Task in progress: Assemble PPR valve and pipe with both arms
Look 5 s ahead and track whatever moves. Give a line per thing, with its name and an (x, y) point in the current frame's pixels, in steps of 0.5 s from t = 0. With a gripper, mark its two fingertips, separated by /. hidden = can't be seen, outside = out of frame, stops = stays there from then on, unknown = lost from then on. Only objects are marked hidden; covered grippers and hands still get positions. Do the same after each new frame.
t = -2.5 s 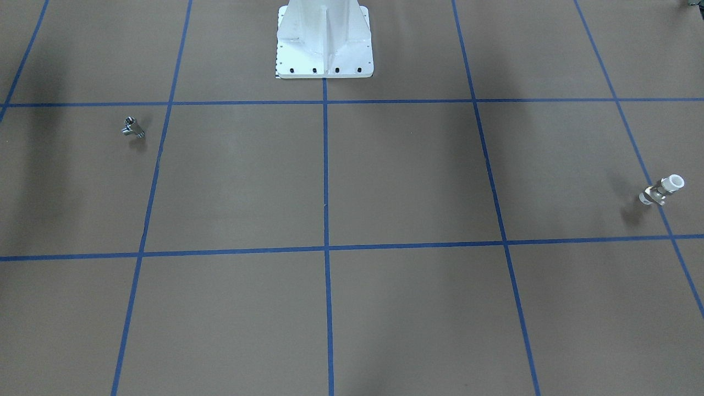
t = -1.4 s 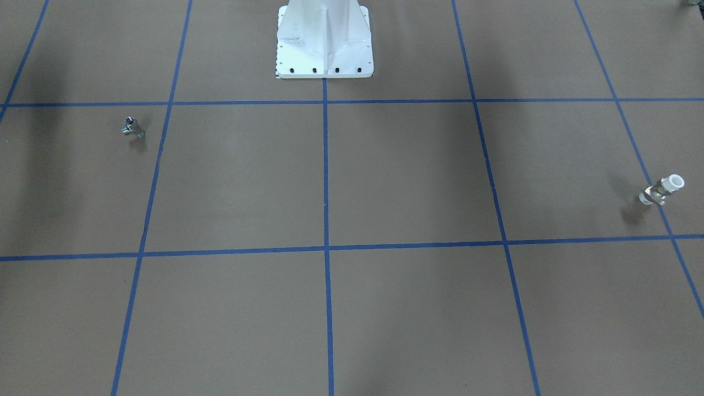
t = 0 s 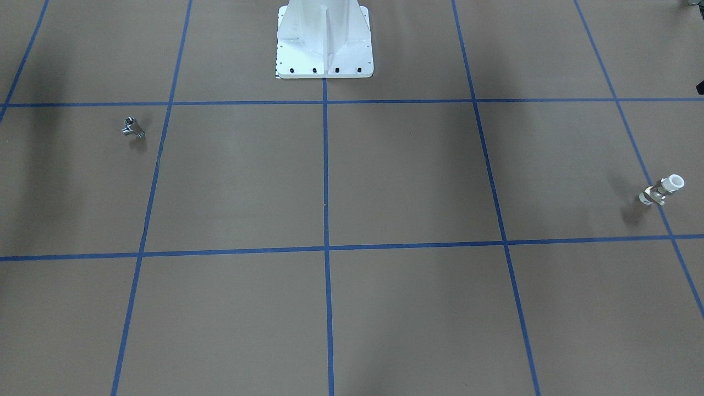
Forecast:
white PPR valve: (661, 190) (661, 190) (661, 190) (661, 190) (661, 190) (661, 190) (650, 189) (607, 183) (565, 176) (508, 169) (418, 163)
robot's left gripper: outside/(696, 98) outside/(692, 125) outside/(668, 154) outside/(664, 167) (703, 186)/(663, 177) (695, 188)/(659, 181) (686, 188)/(659, 182) (677, 187)/(661, 184) (647, 179)/(632, 176) (505, 160)/(490, 159) (400, 157)/(383, 156)

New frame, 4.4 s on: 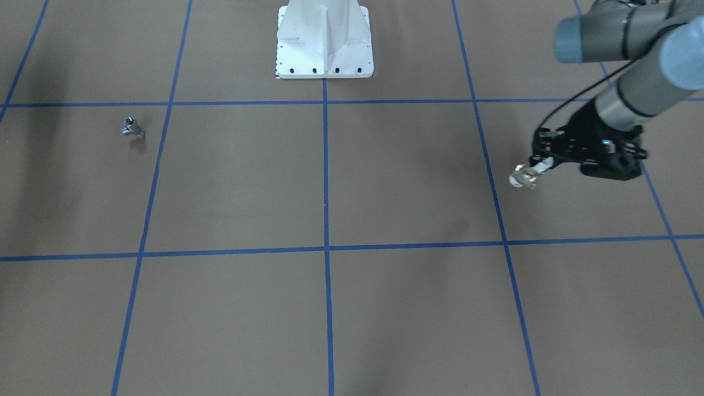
white PPR valve: (532, 172) (433, 163) (389, 168) (351, 174) (320, 179) stops
robot's left gripper: (549, 165)/(533, 163) (424, 154)/(408, 152) (337, 167)/(320, 167) (327, 170)/(311, 170) (335, 174)/(320, 174) (335, 174)/(319, 174) (334, 172)/(319, 173) (334, 172)/(319, 172) (337, 171)/(316, 172) (347, 168)/(310, 168) (393, 151)/(353, 148)
robot's right gripper: outside outside outside outside outside outside outside outside outside outside (28, 141)/outside

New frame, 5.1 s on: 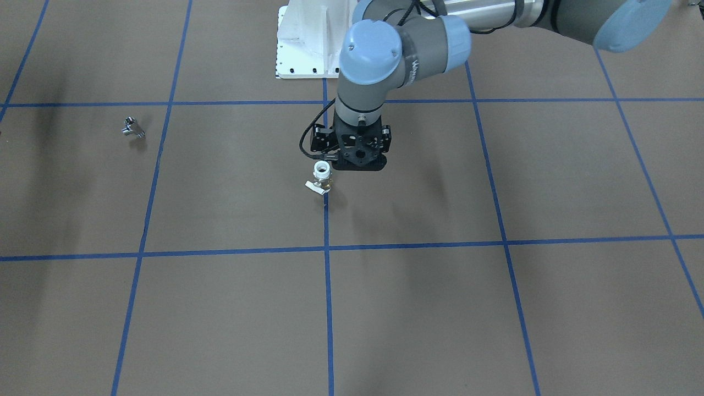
small chrome pipe fitting: (133, 128) (133, 128) (133, 128) (133, 128) (133, 128) (133, 128) (133, 128) (175, 135) (218, 142) (261, 149) (285, 154)
robot's left gripper: (401, 149)/(361, 146) (456, 146)/(415, 141) (468, 146)/(427, 140) (470, 145)/(428, 139) (470, 144)/(429, 138) (470, 144)/(429, 138) (470, 144)/(429, 139) (474, 143)/(433, 138) (500, 139)/(458, 132) (518, 141)/(476, 133) (529, 142)/(487, 134)
robot's right gripper: (39, 142)/outside (116, 132)/(76, 130) (145, 124)/(109, 122) (147, 125)/(115, 122) (145, 127)/(116, 124) (140, 129)/(120, 126) (137, 128)/(125, 127) (144, 130)/(134, 129) (205, 152)/(193, 150) (264, 166)/(251, 162) (309, 175)/(296, 171)

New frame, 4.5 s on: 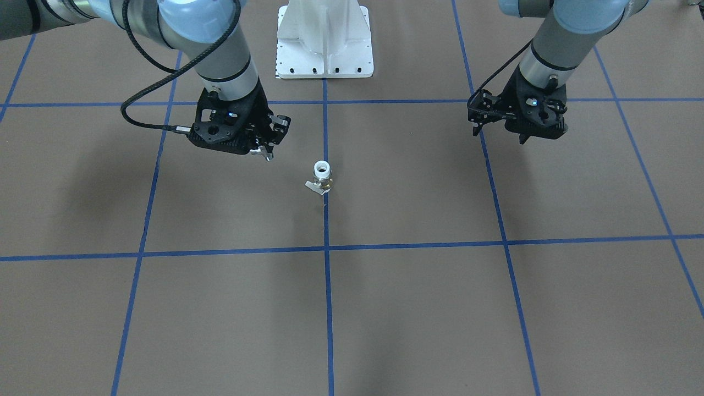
small chrome pipe fitting: (262, 150) (286, 154) (310, 158) (321, 160) stops
robot's left gripper: (518, 141)/(476, 133) (530, 142)/(487, 134) (539, 144)/(496, 135) stops
robot's right gripper: (265, 166)/(252, 162) (309, 176)/(297, 172) (323, 183)/(311, 179) stops

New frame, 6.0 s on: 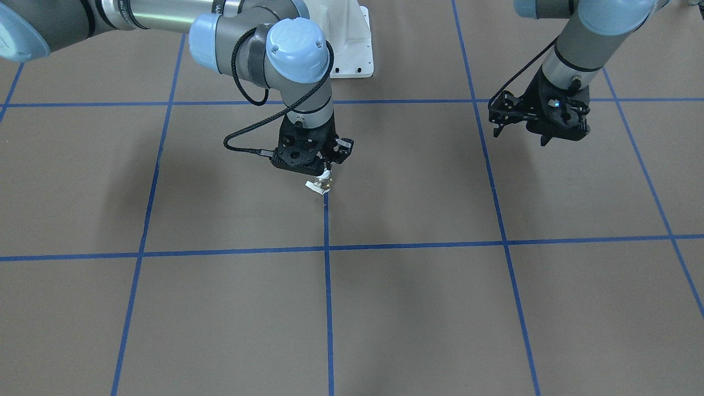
robot's left gripper: (540, 143)/(497, 134) (540, 143)/(497, 134) (548, 136)/(504, 127) (590, 128)/(544, 118) (665, 124)/(615, 113) outside/(662, 110) outside/(676, 114) outside/(673, 113) outside/(683, 117) outside outside
robot's right gripper: (328, 188)/(311, 183) (334, 187)/(307, 180) (295, 173)/(254, 163) (204, 155)/(160, 148) (107, 150)/(57, 145) (12, 146)/outside outside outside outside outside outside

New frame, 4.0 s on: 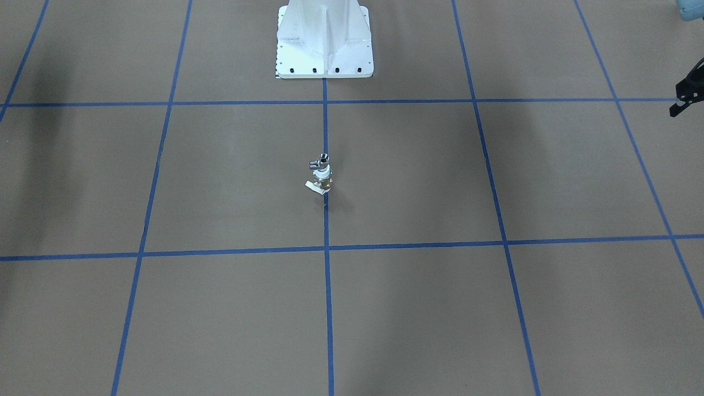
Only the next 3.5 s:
robot's left gripper: outside/(680, 116) outside outside outside outside outside outside outside

